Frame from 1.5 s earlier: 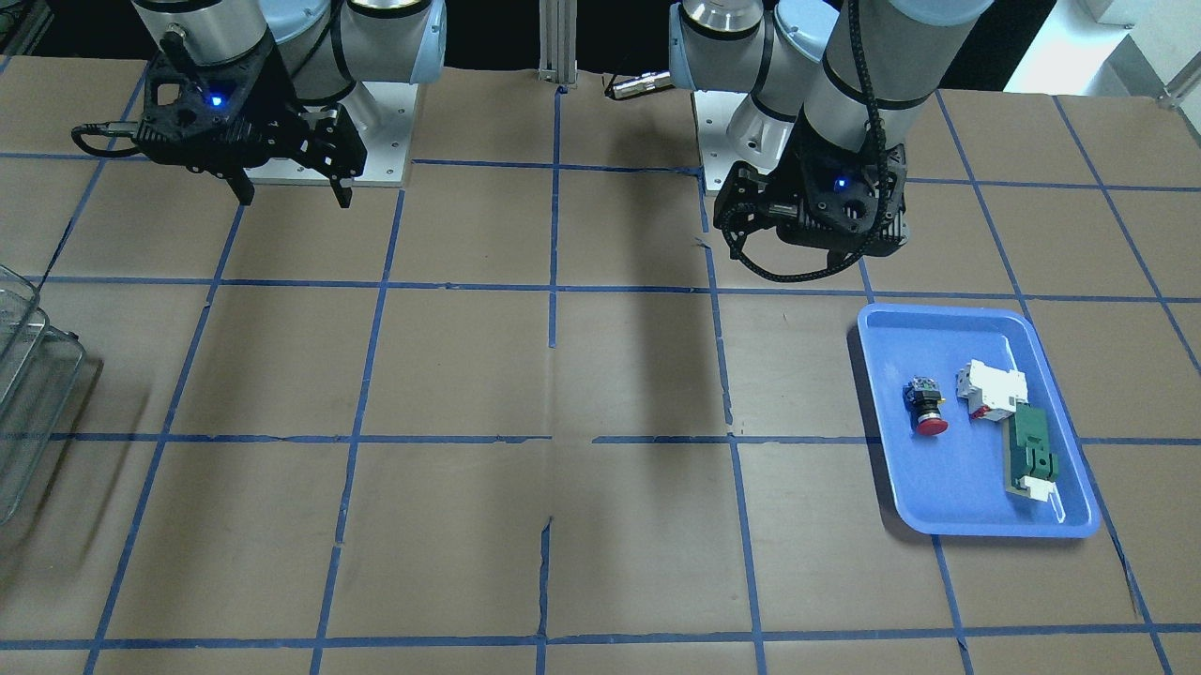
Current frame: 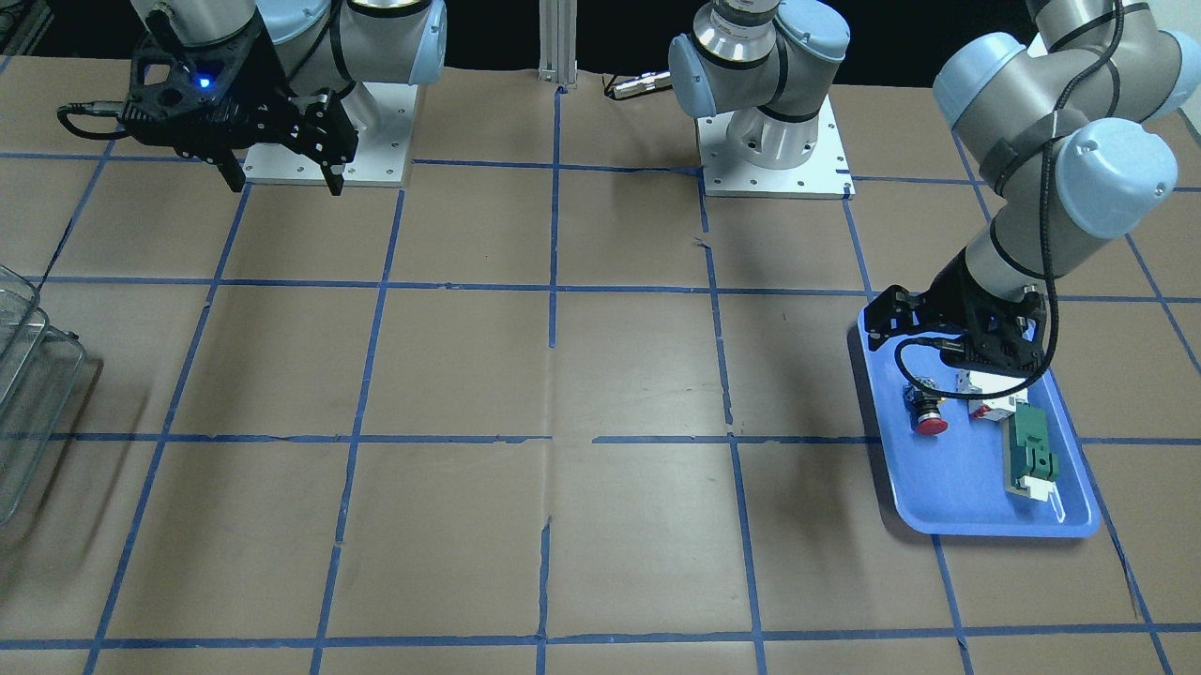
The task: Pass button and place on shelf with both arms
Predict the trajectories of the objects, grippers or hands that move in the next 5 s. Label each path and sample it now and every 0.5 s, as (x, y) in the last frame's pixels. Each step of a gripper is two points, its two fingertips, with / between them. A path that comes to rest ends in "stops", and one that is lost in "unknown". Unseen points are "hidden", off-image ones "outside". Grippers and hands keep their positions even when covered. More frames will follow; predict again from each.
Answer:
red-capped push button: (925, 405) (925, 405) (925, 405) (910, 405) (847, 403) (784, 402) (684, 383) (570, 347) (502, 320) (446, 312) (371, 300)
robot's left gripper: (942, 354)/(870, 344) (952, 374)/(888, 363) (951, 381)/(894, 373) (936, 385)/(899, 379) (934, 395)/(908, 389) (867, 407)/(840, 389) (706, 389)/(692, 361) (606, 368)/(603, 338) (538, 348)/(544, 320) (462, 340)/(471, 312) (401, 334)/(412, 305)
robot's right gripper: (334, 192)/(243, 188) (334, 191)/(242, 188) (337, 192)/(246, 190) (337, 194)/(245, 191) (338, 195)/(247, 192) (335, 215)/(245, 210) (297, 242)/(225, 228) (301, 262)/(268, 231) (319, 308)/(312, 261) (334, 321)/(333, 264) (361, 315)/(364, 256)

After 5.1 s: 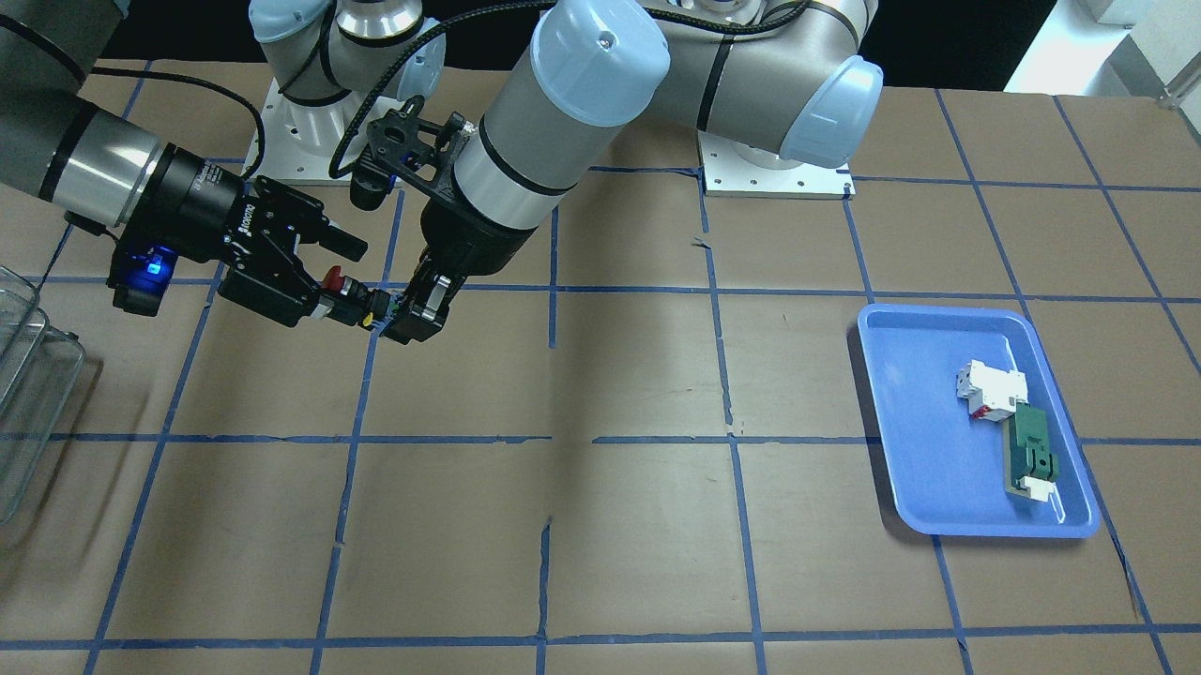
red-capped push button: (357, 298) (356, 297) (355, 296) (355, 294) (356, 291) (357, 291) (357, 291) (353, 291) (343, 291) (333, 291) (274, 290)
robot's left gripper: (398, 334)/(409, 305) (397, 332)/(408, 303) (397, 330)/(409, 302) (398, 330)/(409, 301) (398, 327)/(410, 298) (397, 327)/(409, 299) (396, 330)/(407, 301) (396, 329)/(408, 301) (395, 337)/(418, 281) (464, 355)/(478, 282) (611, 382)/(597, 302)
robot's right gripper: (360, 315)/(364, 256) (348, 317)/(355, 256) (333, 321)/(345, 259) (336, 321)/(348, 257) (339, 320)/(351, 259) (341, 318)/(354, 261) (343, 316)/(355, 263) (354, 305)/(360, 277) (352, 304)/(358, 277) (334, 304)/(339, 277) (264, 294)/(254, 277)

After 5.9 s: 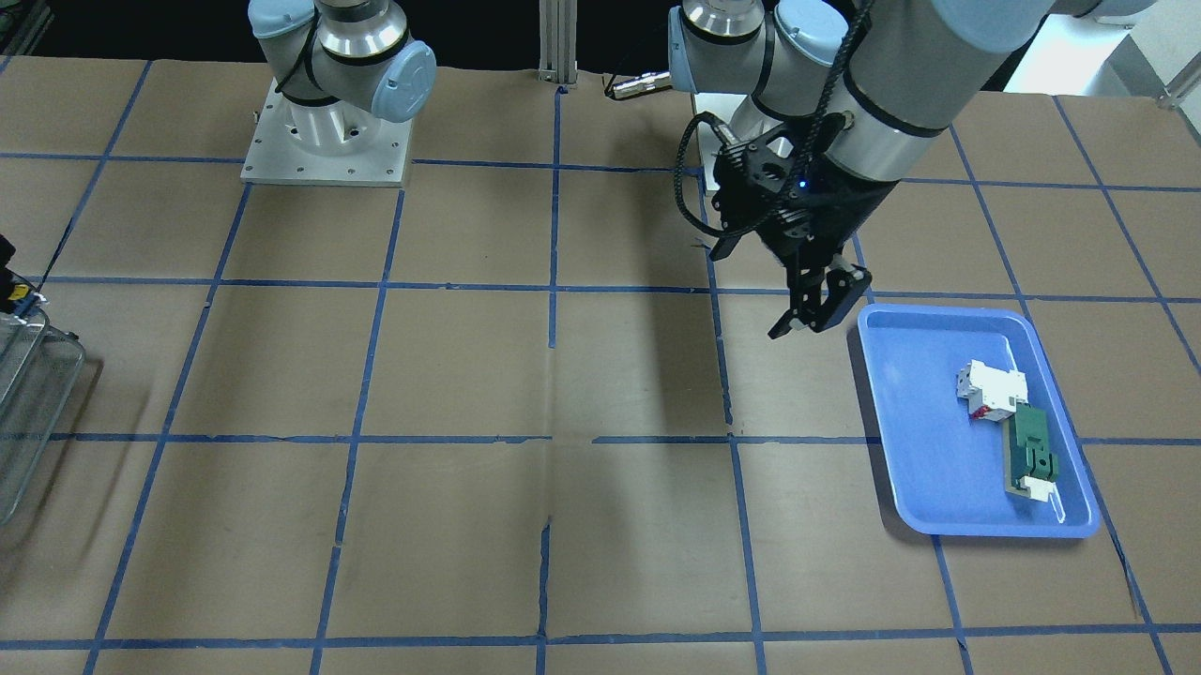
robot's left gripper: (802, 315)/(740, 249) (868, 270)/(782, 236) (879, 249)/(790, 239) (872, 250)/(786, 253) (850, 249)/(766, 256) stops
robot's right gripper: outside outside outside outside outside outside outside (82, 256)/outside (233, 223)/(139, 224) (323, 197)/(236, 200) (335, 198)/(247, 201)

